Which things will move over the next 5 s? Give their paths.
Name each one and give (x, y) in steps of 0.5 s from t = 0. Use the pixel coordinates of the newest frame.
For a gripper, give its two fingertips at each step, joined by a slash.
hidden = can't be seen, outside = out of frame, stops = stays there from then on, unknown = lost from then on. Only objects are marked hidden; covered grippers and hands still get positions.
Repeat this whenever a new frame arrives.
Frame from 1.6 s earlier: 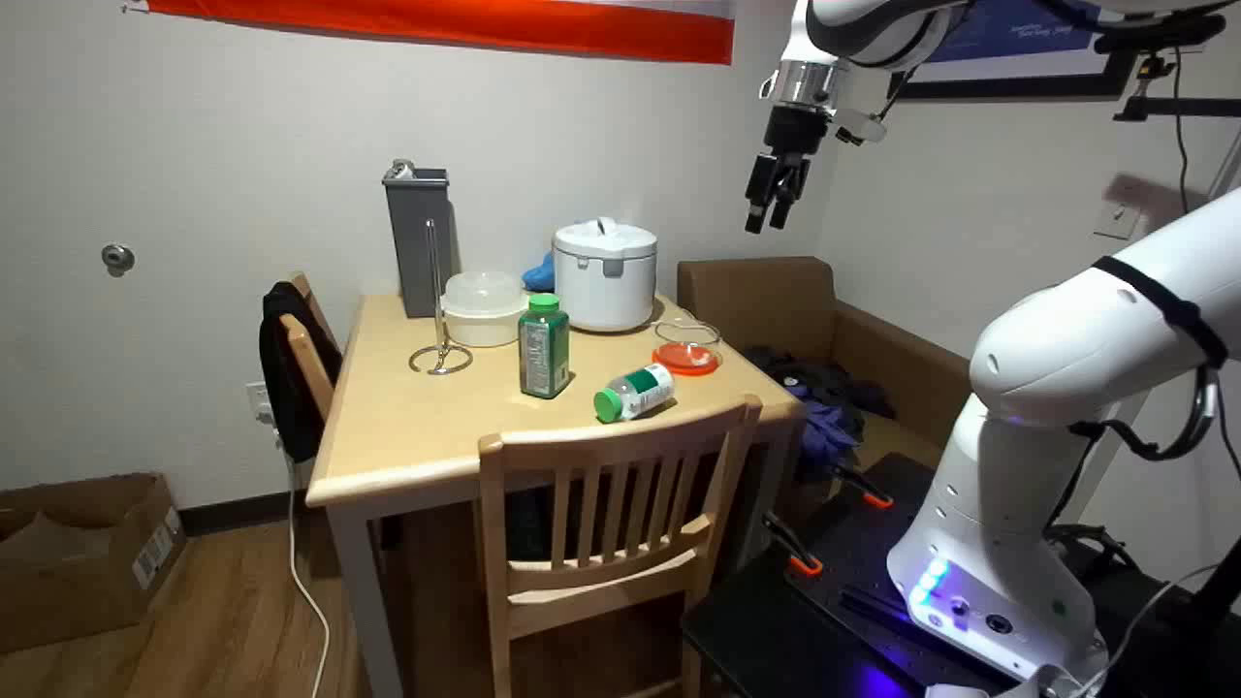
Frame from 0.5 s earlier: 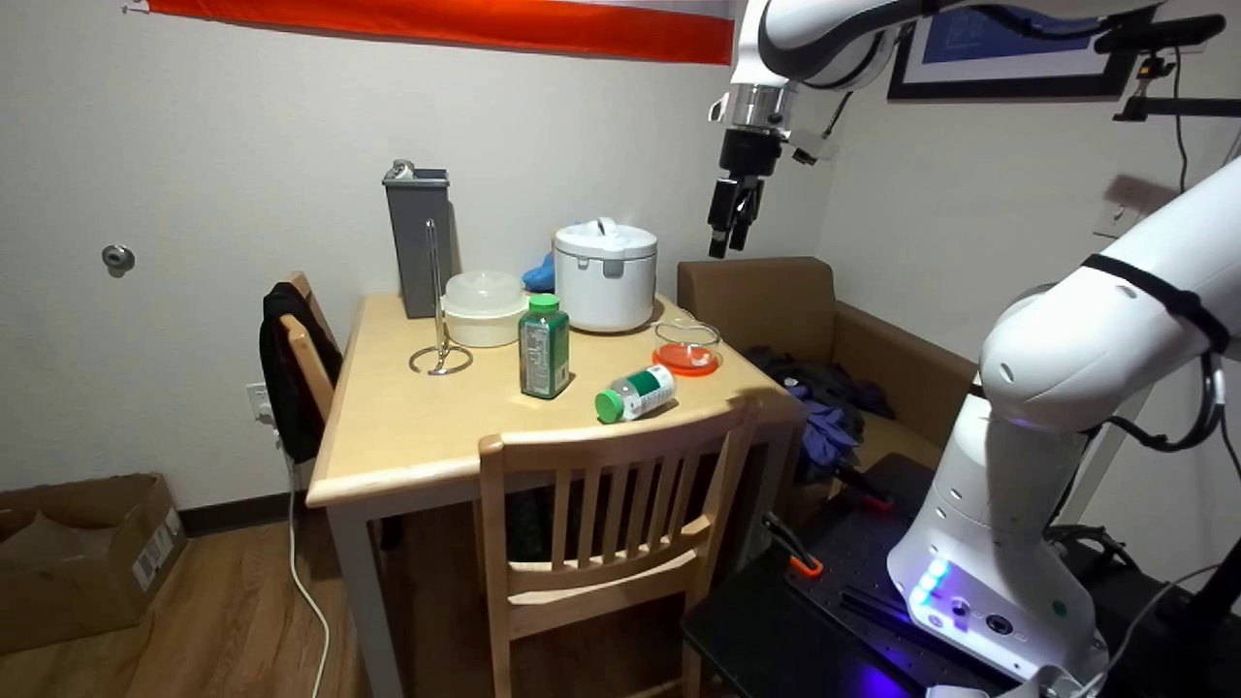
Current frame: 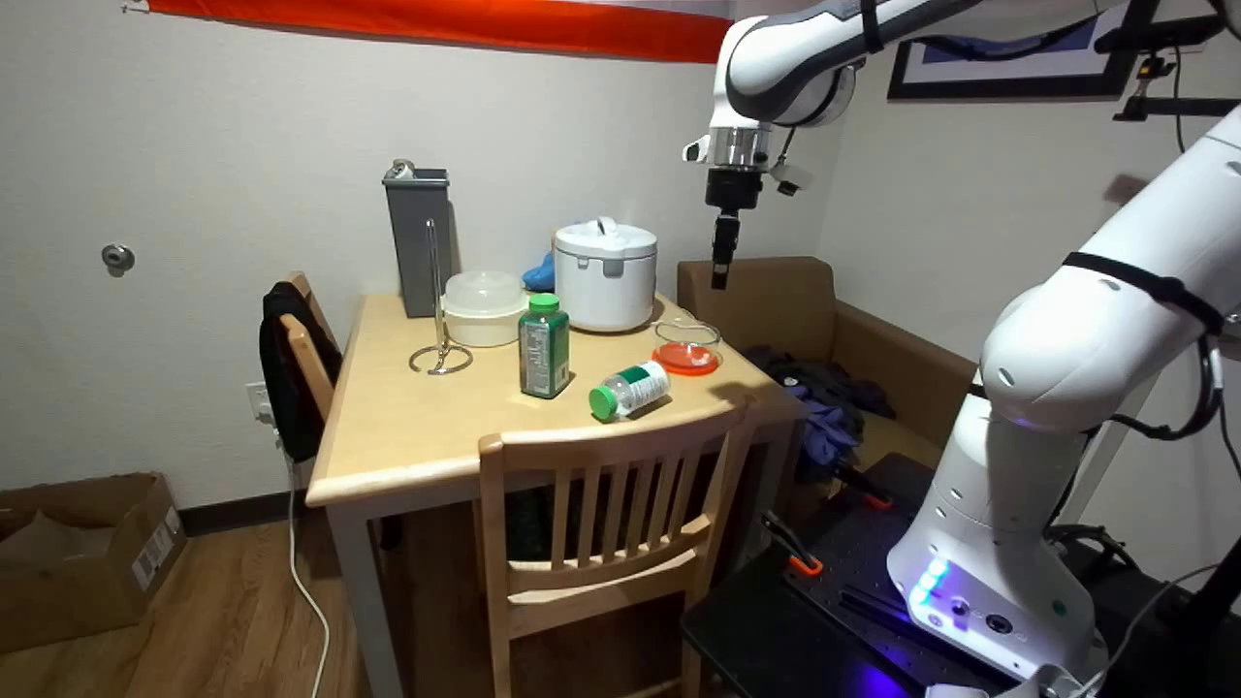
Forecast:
gripper: (719, 278)/(717, 288) (715, 290)/(731, 298) (716, 289)/(733, 296) (687, 291)/(712, 301) (665, 303)/(685, 316) (657, 289)/(654, 303) (654, 282)/(641, 296) (676, 289)/(648, 297) (672, 303)/(634, 306) (683, 312)/(640, 310) (675, 343)/(629, 338)

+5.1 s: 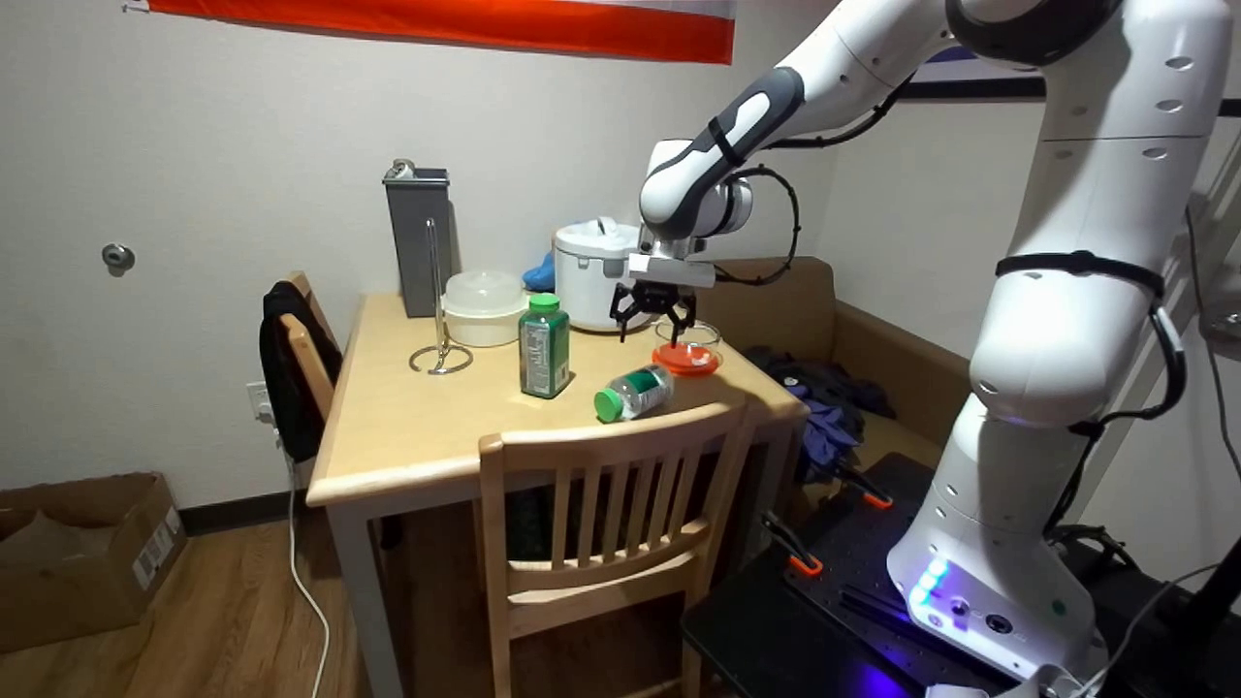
clear bottle with green cap: (636, 392) (634, 392) (632, 392) (632, 393) (626, 394) (617, 387) (610, 372) stops
gripper: (671, 346)/(625, 341) (671, 349)/(626, 341) (661, 368)/(621, 355) (661, 388)/(629, 372) (647, 401)/(618, 386) (634, 396)/(608, 379) (630, 391)/(608, 368) (605, 369)/(589, 342) (615, 397)/(601, 368) stops

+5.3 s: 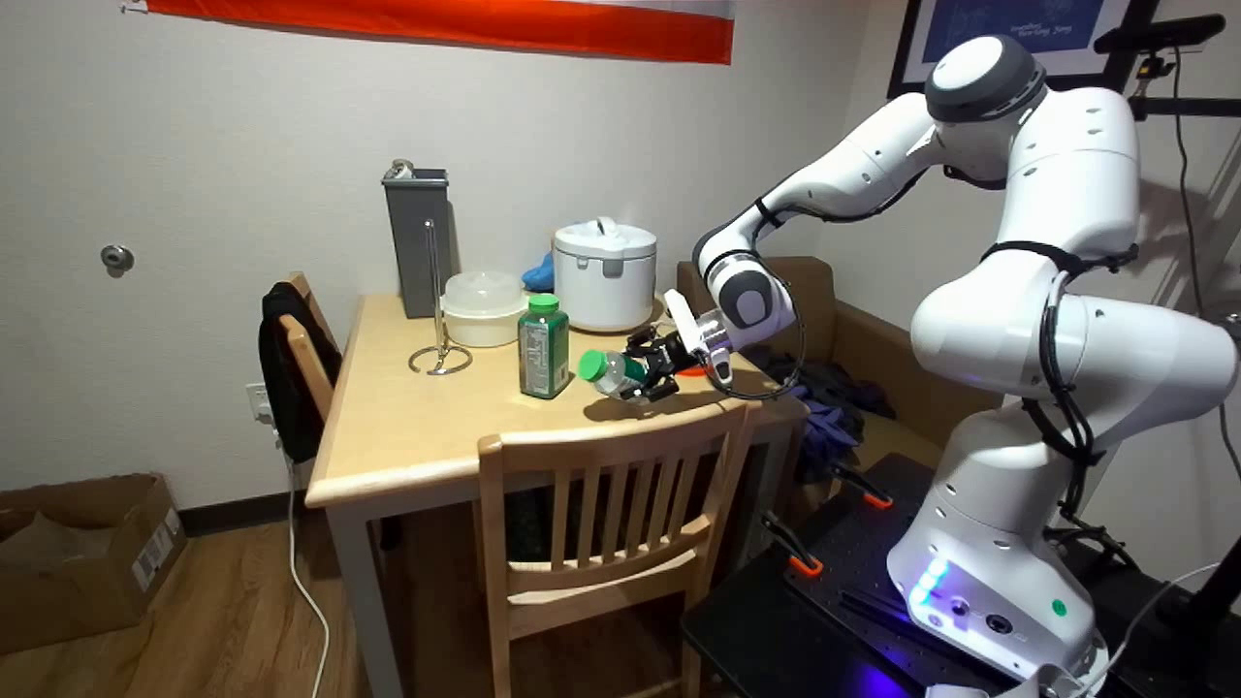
clear bottle with green cap: (615, 374) (617, 351) (615, 346) (600, 343) (594, 345) (598, 352) (601, 359) stops
gripper: (626, 399)/(615, 368) (626, 377)/(616, 344) (626, 368)/(614, 336) (606, 371)/(592, 338) (599, 364)/(587, 331) (605, 372)/(595, 341) (607, 380)/(598, 350) (605, 386)/(598, 358) (601, 384)/(596, 357) stops

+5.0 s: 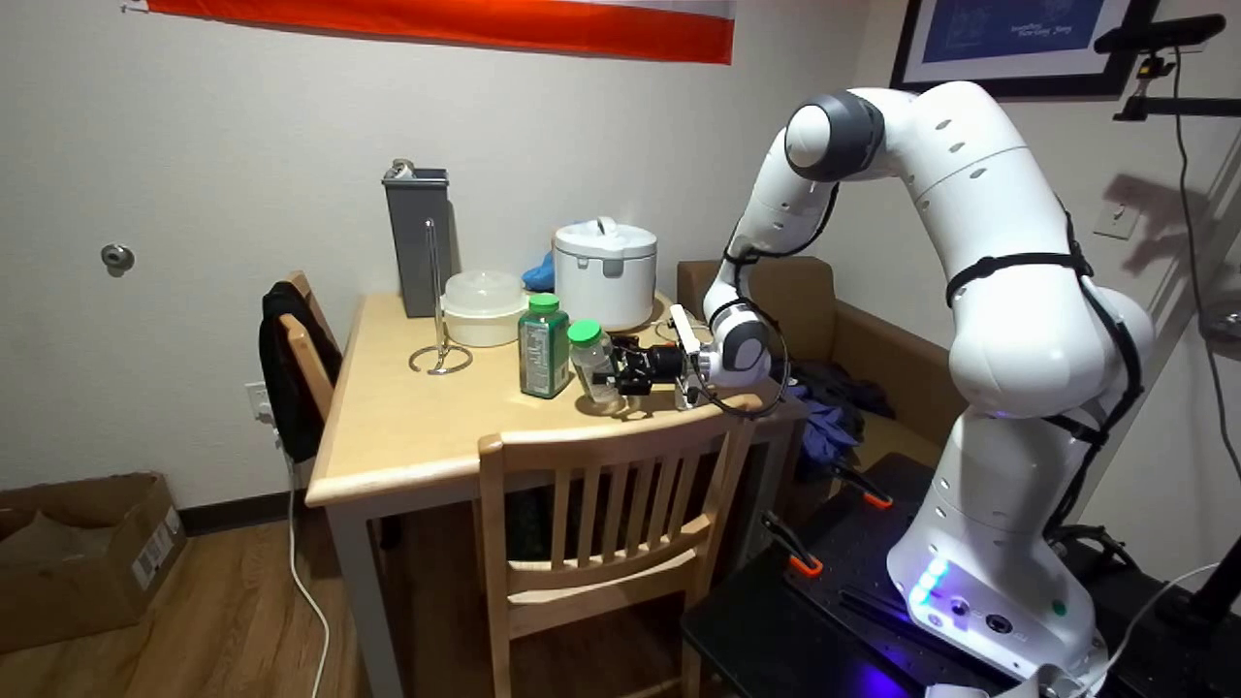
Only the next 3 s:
gripper: (595, 381)/(590, 354) (595, 381)/(591, 354) (600, 382)/(595, 352) (604, 381)/(599, 351) (613, 372)/(608, 341) (615, 354)/(607, 321) (620, 343)/(608, 308)

